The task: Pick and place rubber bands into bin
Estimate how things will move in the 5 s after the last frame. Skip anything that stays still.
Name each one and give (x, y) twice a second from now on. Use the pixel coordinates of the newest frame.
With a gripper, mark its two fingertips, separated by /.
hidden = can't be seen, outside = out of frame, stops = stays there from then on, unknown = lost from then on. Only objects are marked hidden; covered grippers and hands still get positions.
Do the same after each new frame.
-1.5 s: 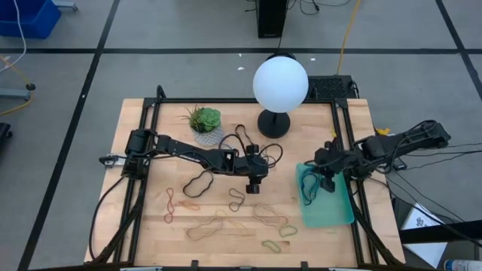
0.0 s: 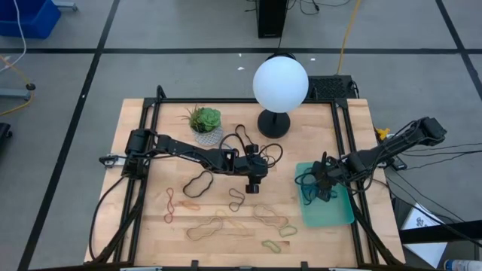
beige rubber band: (270, 215) (270, 215) (270, 215) (270, 215) (270, 215) (270, 215) (268, 215) (265, 203) (268, 180) (272, 174) (272, 174)
robot's left gripper: (266, 164)/(266, 175) (269, 177)/(268, 188) (267, 200)/(263, 211) (264, 200)/(263, 210) (262, 201)/(261, 211) (261, 200)/(260, 210) (260, 206)/(260, 206) (259, 194)/(259, 194) (272, 171)/(272, 172) stops
robot's right gripper: (315, 186)/(317, 181) (307, 179)/(310, 171) (296, 174)/(298, 166) (289, 175)/(290, 166) (290, 175)/(290, 166) (290, 175)/(291, 166) (290, 175)/(291, 166) (289, 176)/(290, 167) (282, 179)/(282, 170) (273, 179)/(274, 170) (272, 176)/(273, 167)

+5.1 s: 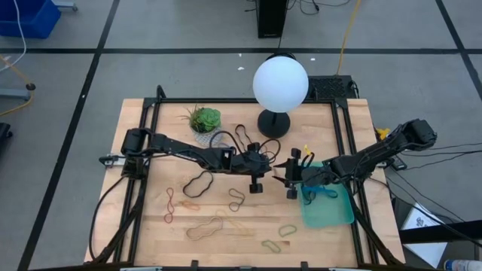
beige rubber band: (272, 174) (272, 174) (272, 174) (273, 174) (276, 172) (297, 178) (311, 182) stops
robot's left gripper: (272, 169)/(272, 169) (272, 170)/(272, 170) (272, 170)/(272, 171) (271, 168)/(271, 173) (263, 166)/(263, 175) stops
robot's right gripper: (272, 175)/(273, 167) (272, 175)/(273, 168) (273, 172)/(273, 171) (273, 172)/(273, 171) (280, 165)/(280, 165) (298, 169)/(298, 169) (315, 179)/(315, 179) (320, 177)/(320, 177) (319, 181)/(319, 181) (317, 181)/(317, 181) (315, 184)/(317, 179)

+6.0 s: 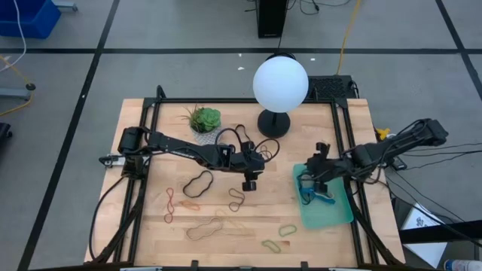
thin brown rubber band: (261, 156) (261, 156) (261, 156) (261, 156) (261, 156) (261, 156) hidden hidden hidden (272, 168) (273, 170)
robot's left gripper: (262, 163)/(262, 172) (261, 158)/(262, 164) (263, 157)/(264, 163) (268, 154)/(270, 168) (267, 156)/(269, 167) (262, 158)/(264, 166) (261, 163)/(262, 166) (262, 163)/(262, 164) (267, 166)/(267, 166) (271, 166)/(271, 166) (271, 169)/(271, 169)
robot's right gripper: (303, 172)/(304, 165) (294, 160)/(295, 153) (293, 160)/(295, 154) (291, 161)/(293, 154) (290, 163)/(291, 156) (289, 163)/(291, 156) (290, 163)/(291, 156) (290, 163)/(291, 156) (289, 163)/(291, 156) (283, 170)/(284, 163) (273, 175)/(273, 167)

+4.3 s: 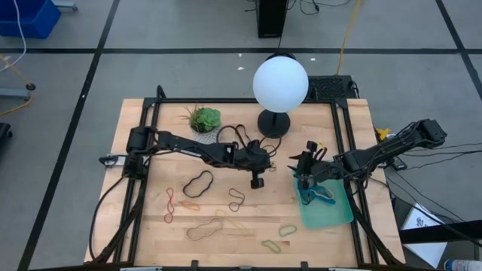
thin brown rubber band: (271, 167) (272, 169) (274, 171) (275, 172) (275, 172) (275, 172) (277, 173) (292, 177) (307, 180) (318, 184) (313, 188)
robot's right gripper: (286, 165)/(288, 158) (276, 173)/(277, 166) (271, 175)/(271, 168) (271, 171)/(272, 166) (271, 169)/(271, 169) (272, 169)/(272, 169) (273, 168)/(273, 168) (283, 162)/(283, 162) (306, 173)/(306, 173) (323, 183)/(323, 183) (323, 187)/(323, 186)

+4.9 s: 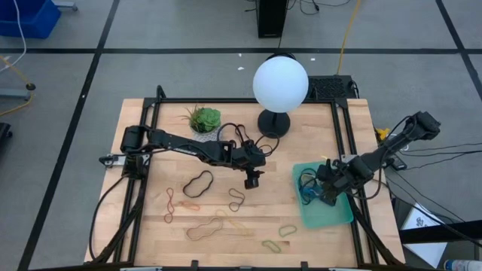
dark brown rubber band: (245, 139) (245, 139) (245, 139) hidden hidden hidden (245, 139) (245, 139) (245, 139) hidden (269, 167)
robot's left gripper: (263, 162)/(264, 172) (263, 162)/(264, 172) (261, 161)/(262, 172) (250, 145)/(253, 154) (252, 142)/(254, 152) (251, 143)/(253, 152) (249, 145)/(251, 154) (250, 148)/(251, 151) (251, 150)/(251, 150) (262, 161)/(262, 161) (269, 169)/(269, 170)
robot's right gripper: (323, 187)/(323, 187) (322, 189)/(324, 184) (309, 177)/(311, 171) (302, 177)/(303, 170) (302, 177)/(303, 170) (301, 178)/(302, 171) (300, 178)/(302, 171) (301, 178)/(302, 171) (300, 178)/(302, 171) (294, 182)/(294, 174) (284, 180)/(285, 172)

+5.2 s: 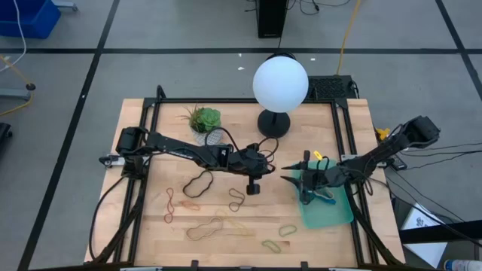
dark brown rubber band: (271, 169) (272, 170) (272, 170) (274, 171) (277, 172) (279, 173) (299, 180) (315, 186) (313, 190) (310, 192) (309, 193)
robot's left gripper: (270, 172)/(270, 173) (270, 172)/(270, 173) (270, 172)/(270, 173) (270, 168)/(270, 173) (261, 164)/(262, 175) (260, 163)/(261, 174) (258, 164)/(258, 174) (258, 164)/(258, 174) (258, 164)/(258, 175) (259, 166)/(259, 176) (263, 167)/(263, 178)
robot's right gripper: (280, 175)/(281, 168) (272, 171)/(273, 164) (269, 167)/(270, 166) (270, 167)/(270, 167) (271, 166)/(271, 166) (281, 162)/(281, 162) (301, 174)/(301, 174) (317, 179)/(317, 179) (313, 184)/(313, 184) (311, 189)/(311, 188) (311, 190)/(312, 186)

